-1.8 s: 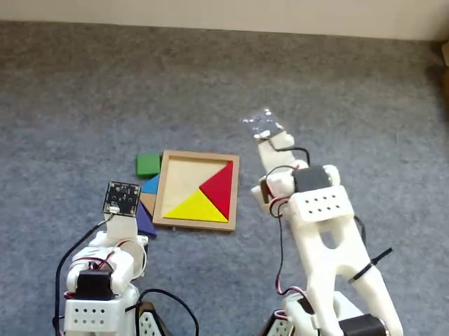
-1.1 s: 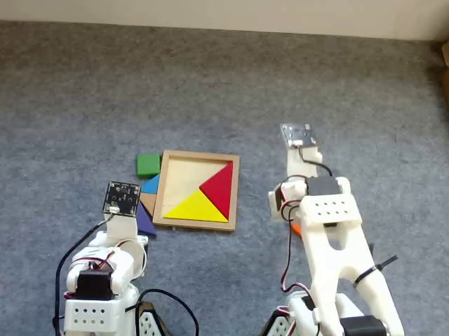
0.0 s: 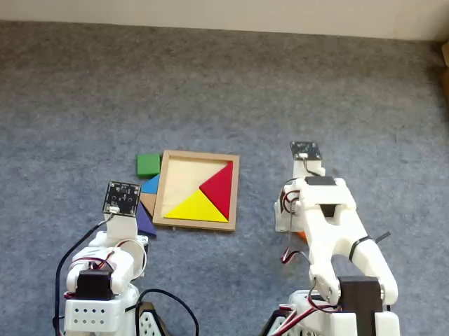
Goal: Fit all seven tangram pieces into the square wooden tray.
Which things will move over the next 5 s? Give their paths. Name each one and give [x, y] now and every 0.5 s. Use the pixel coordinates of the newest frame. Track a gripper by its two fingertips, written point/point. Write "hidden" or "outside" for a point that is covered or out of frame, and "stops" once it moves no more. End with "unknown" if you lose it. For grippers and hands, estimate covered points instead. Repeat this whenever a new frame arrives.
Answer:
orange parallelogram: [304, 227] [302, 224] [293, 191] [263, 165] [220, 153] [203, 152] [196, 155] hidden hidden hidden [199, 167]
right gripper: [288, 229]/[316, 225] [293, 225]/[312, 222] [288, 197]/[307, 192] [262, 176]/[278, 167] [222, 166]/[233, 153] [204, 164]/[214, 149] [196, 168]/[205, 151] [195, 173]/[204, 157] [194, 177]/[206, 157] [195, 173]/[208, 151] [206, 176]/[220, 161]

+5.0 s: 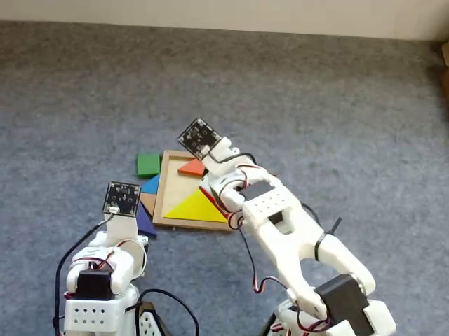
orange parallelogram: [199, 167] [199, 167] [198, 165] [206, 166] stops
right gripper: [206, 176]/[220, 161] [204, 176]/[213, 169] [204, 174]/[212, 167] [219, 171]/[226, 164] [232, 166]/[240, 159] [247, 180]/[254, 174] [267, 212]/[274, 206] [275, 222]/[283, 218] [281, 225]/[289, 222] [288, 227]/[296, 225] [290, 238]/[297, 237]

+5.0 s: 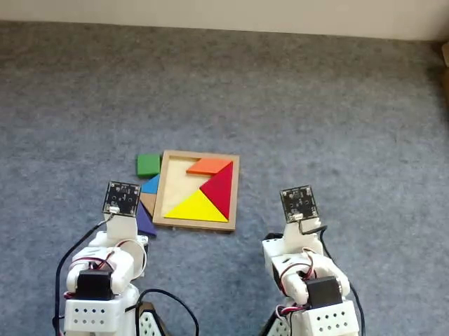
purple triangle: [140, 221] [140, 221] [140, 221] [140, 221] [140, 221] [140, 221] [140, 221] [139, 223] [136, 228] stops
left gripper: [129, 237]/[122, 237] [129, 237]/[122, 237] [121, 231]/[113, 230] [112, 225]/[105, 224] [110, 222]/[98, 220] [136, 227]/[100, 224] [145, 223]/[106, 222] [150, 221]/[114, 220] [151, 223]/[119, 220] [144, 224]/[116, 214] [151, 226]/[113, 219]

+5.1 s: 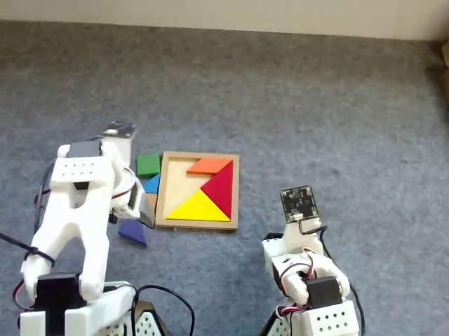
purple triangle: [134, 228] [134, 228] [124, 225] [122, 213] stops
green square: [148, 165] [148, 165] [148, 165] [147, 165] [147, 164] [147, 164] [147, 164] [144, 162] [141, 160] stops
left gripper: [152, 226]/[112, 220] [147, 236]/[107, 238] [137, 231]/[111, 230] [134, 223]/[111, 219] [142, 208]/[112, 205] [150, 193]/[113, 190] [157, 174]/[119, 173] [160, 166]/[125, 165] [160, 167]/[126, 165] [160, 174]/[127, 170] [161, 185]/[129, 179]

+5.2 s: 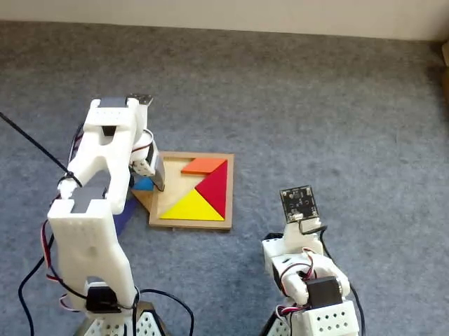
orange parallelogram: [203, 166] [203, 166] [203, 166] [203, 166] [203, 166] [204, 166] [209, 166] [216, 167] stops
small brown triangle: [144, 198] [144, 198] [142, 198] [128, 197] stops
purple triangle: [119, 215] [119, 215] [119, 215] [112, 221] stops
square wooden tray: [192, 190] [192, 190] [192, 190] [192, 190] [192, 190] [193, 190] [197, 190] [204, 191] stops
large red triangle: [215, 188] [215, 188] [215, 188] [215, 188] [215, 188] [216, 188] [220, 189] [227, 190] stops
large yellow triangle: [193, 208] [193, 208] [193, 208] [193, 208] [193, 208] [193, 208] [197, 208] [203, 209] stops
left gripper: [162, 190]/[130, 183] [154, 182]/[117, 176] [147, 195]/[111, 190] [135, 192]/[102, 185] [139, 194]/[107, 186] [146, 195]/[115, 185] [154, 192]/[124, 180] [161, 190]/[130, 178] [158, 193]/[134, 178] [156, 192]/[137, 178] [157, 192]/[138, 177]

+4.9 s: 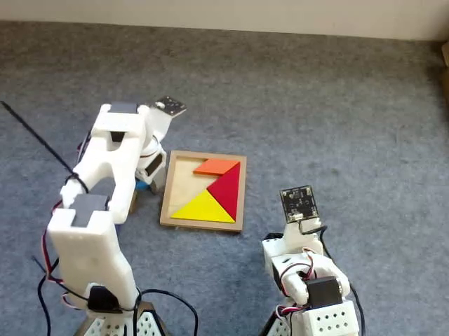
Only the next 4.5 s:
small blue triangle: [144, 181] [152, 174] hidden hidden hidden [201, 180] stops
left gripper: [155, 192]/[135, 178] [163, 188]/[147, 171] [184, 195]/[179, 176] [195, 190]/[192, 173] [202, 190]/[196, 172] [208, 189]/[201, 171] [208, 185]/[199, 168] [202, 178]/[193, 165] [200, 173]/[191, 162] [202, 172]/[194, 161]

